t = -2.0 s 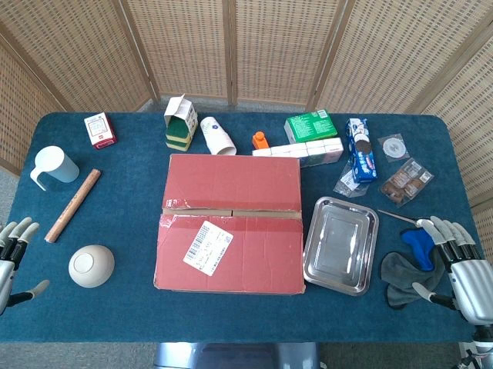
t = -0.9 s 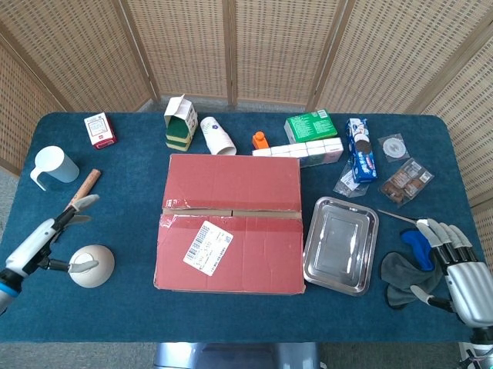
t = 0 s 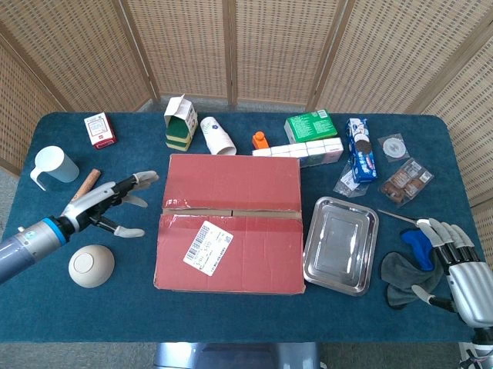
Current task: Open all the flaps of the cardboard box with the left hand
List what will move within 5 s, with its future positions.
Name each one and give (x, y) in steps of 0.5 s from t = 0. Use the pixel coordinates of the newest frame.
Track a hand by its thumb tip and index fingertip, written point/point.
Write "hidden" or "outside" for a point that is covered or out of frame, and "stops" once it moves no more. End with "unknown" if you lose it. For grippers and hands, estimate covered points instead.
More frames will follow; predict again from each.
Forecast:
red cardboard box: (230, 224) (230, 224) (230, 224) (231, 225) (231, 228) (229, 255) (230, 253) stops
left robot hand: (143, 233)/(146, 205) (167, 245)/(171, 215) (172, 251)/(177, 214) (171, 270)/(181, 239) (170, 304)/(185, 279) (171, 320)/(183, 300) (177, 313)/(189, 283) (179, 282)/(193, 229) (189, 279)/(189, 236) (192, 283)/(198, 239) (196, 271)/(219, 223)

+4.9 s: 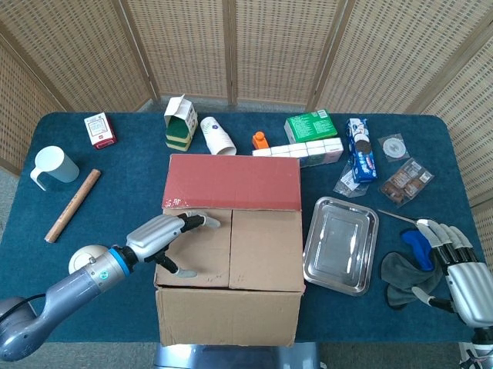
red cardboard box: (230, 250) (230, 250) (230, 250) (230, 243) (231, 226) (231, 225) (231, 228) stops
left robot hand: (196, 274)/(220, 225) (196, 262)/(219, 213) (188, 239)/(207, 183) (180, 208)/(195, 152) (180, 176)/(195, 121) (186, 164)/(202, 109) (193, 175)/(212, 125) (198, 211)/(229, 165) (213, 237)/(254, 198) (229, 242)/(274, 204) (241, 236)/(289, 192)

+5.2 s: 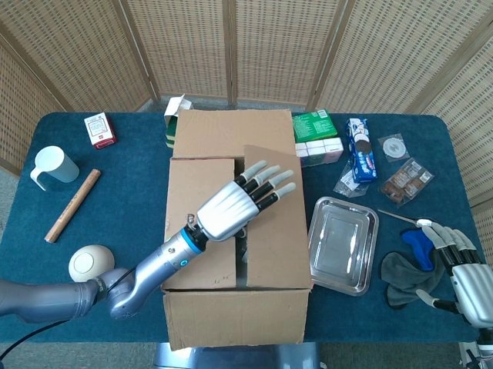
red cardboard box: (236, 229) (236, 229) (246, 228) (239, 229) (248, 228) (260, 227) (254, 228) stops
left robot hand: (247, 233)/(295, 186) (287, 217)/(332, 169) (318, 209)/(354, 155) (302, 210)/(338, 159) (321, 206)/(360, 156) (330, 213)/(371, 166) (327, 219)/(369, 174) (303, 217)/(346, 172) (253, 221)/(277, 182) (220, 245)/(241, 218) (235, 249)/(257, 221)

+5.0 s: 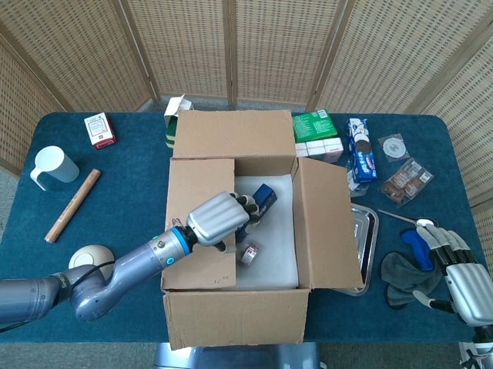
red cardboard box: (256, 228) (256, 228) (256, 228) (256, 228) (252, 228) (244, 228) (240, 227) (234, 226) (222, 224) stops
left robot hand: (235, 249)/(257, 221) (253, 246)/(273, 216) (260, 247)/(273, 228) (257, 249)/(268, 228) (244, 246)/(251, 225) (226, 237)/(233, 217) (202, 226)/(210, 204) (170, 220)/(177, 198) (136, 224)/(138, 204) (110, 230)/(116, 204) (106, 231)/(119, 194)

